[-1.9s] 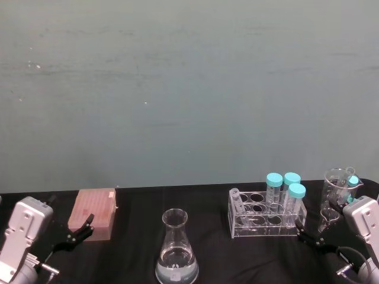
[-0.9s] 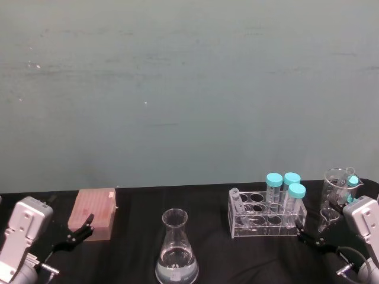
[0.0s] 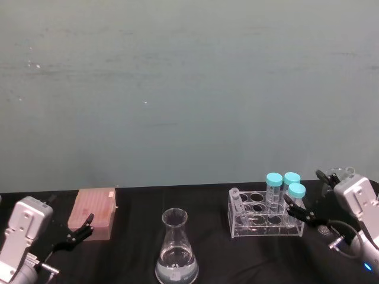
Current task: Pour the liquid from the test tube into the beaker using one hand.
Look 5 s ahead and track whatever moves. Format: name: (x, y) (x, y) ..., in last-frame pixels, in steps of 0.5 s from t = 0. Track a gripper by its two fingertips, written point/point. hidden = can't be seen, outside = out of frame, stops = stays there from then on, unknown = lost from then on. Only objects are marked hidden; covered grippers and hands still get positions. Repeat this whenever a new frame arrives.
right gripper: (285, 196)/(317, 172) (264, 195)/(293, 170) (243, 195)/(269, 169) (227, 194)/(249, 168) (225, 196)/(246, 171) (224, 198)/(243, 173) (221, 203)/(241, 177) (221, 205)/(240, 179) (222, 206)/(242, 180) (222, 205)/(240, 181) (226, 199)/(237, 187)

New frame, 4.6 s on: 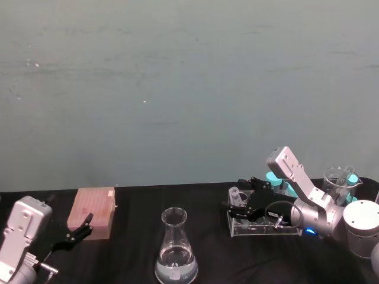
uncapped clear test tube: (240, 208) (239, 205) (240, 203) (239, 196) (238, 181) (234, 174) (220, 180) (209, 187) (202, 192) (199, 194) (198, 194)
right gripper: (223, 204)/(240, 181) (227, 198)/(236, 189) (228, 196)/(236, 187) (227, 188)/(235, 180) (225, 173)/(234, 166) (219, 168)/(226, 161) (202, 178)/(207, 169) (191, 188)/(194, 178) (186, 196)/(186, 186) (184, 200)/(183, 189) (185, 202)/(182, 190)

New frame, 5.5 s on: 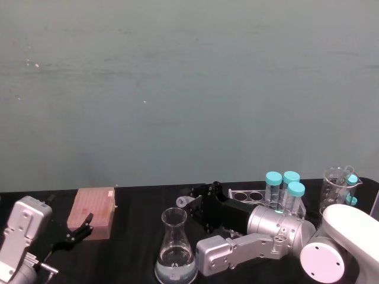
uncapped clear test tube: (198, 195) (196, 190) (194, 188) (194, 188) (195, 186) (195, 185) (195, 184) stops
right gripper: (185, 205)/(181, 192) (185, 202)/(182, 188) (185, 202)/(182, 187) (185, 203)/(181, 188) (186, 200)/(182, 187) (187, 199)/(182, 186) stops

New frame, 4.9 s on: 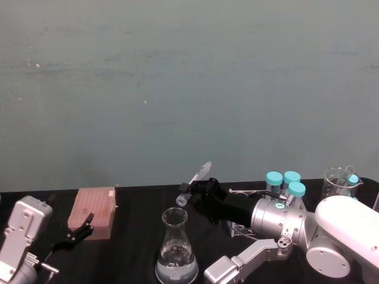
uncapped clear test tube: (194, 183) (208, 172) (238, 155) (243, 160) (238, 175) (236, 183) (238, 188) (239, 191) (239, 191) (239, 191) (240, 205)
right gripper: (187, 198)/(181, 187) (197, 180)/(195, 169) (220, 150)/(228, 140) (232, 154)/(242, 147) (228, 168)/(237, 162) (225, 177)/(233, 170) (227, 182)/(236, 175) (228, 185)/(236, 178) (229, 184)/(237, 177) (229, 185)/(237, 177) (224, 190)/(236, 172)

